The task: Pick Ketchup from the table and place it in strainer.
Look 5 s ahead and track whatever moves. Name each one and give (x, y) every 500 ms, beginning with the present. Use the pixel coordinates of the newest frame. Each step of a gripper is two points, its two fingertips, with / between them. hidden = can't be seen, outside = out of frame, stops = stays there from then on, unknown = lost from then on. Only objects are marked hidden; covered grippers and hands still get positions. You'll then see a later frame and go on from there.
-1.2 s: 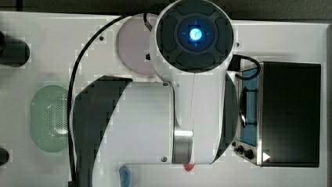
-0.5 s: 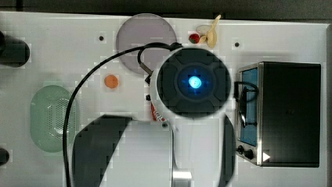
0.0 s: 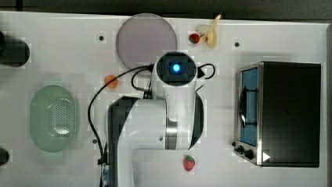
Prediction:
red ketchup bottle: hidden hidden hidden (159, 105) (160, 104) hidden (126, 89) (95, 100) (77, 106) (60, 113) (56, 115)
gripper: (181, 109)/(154, 104) (177, 105)/(152, 107) (174, 108)/(152, 110) (172, 116)/(151, 118) (171, 114)/(156, 115) (174, 110)/(156, 112) (153, 97)/(131, 100) (102, 112)/(82, 114) (56, 120)/(35, 122) (61, 128)/(37, 126) (65, 121)/(38, 117)

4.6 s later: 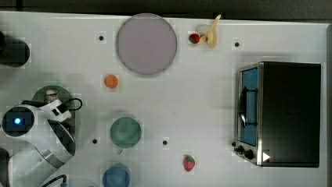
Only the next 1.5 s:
gripper: (67, 129)/(42, 127) (64, 112)/(36, 107) (110, 89)/(81, 74) (184, 97)/(160, 70)

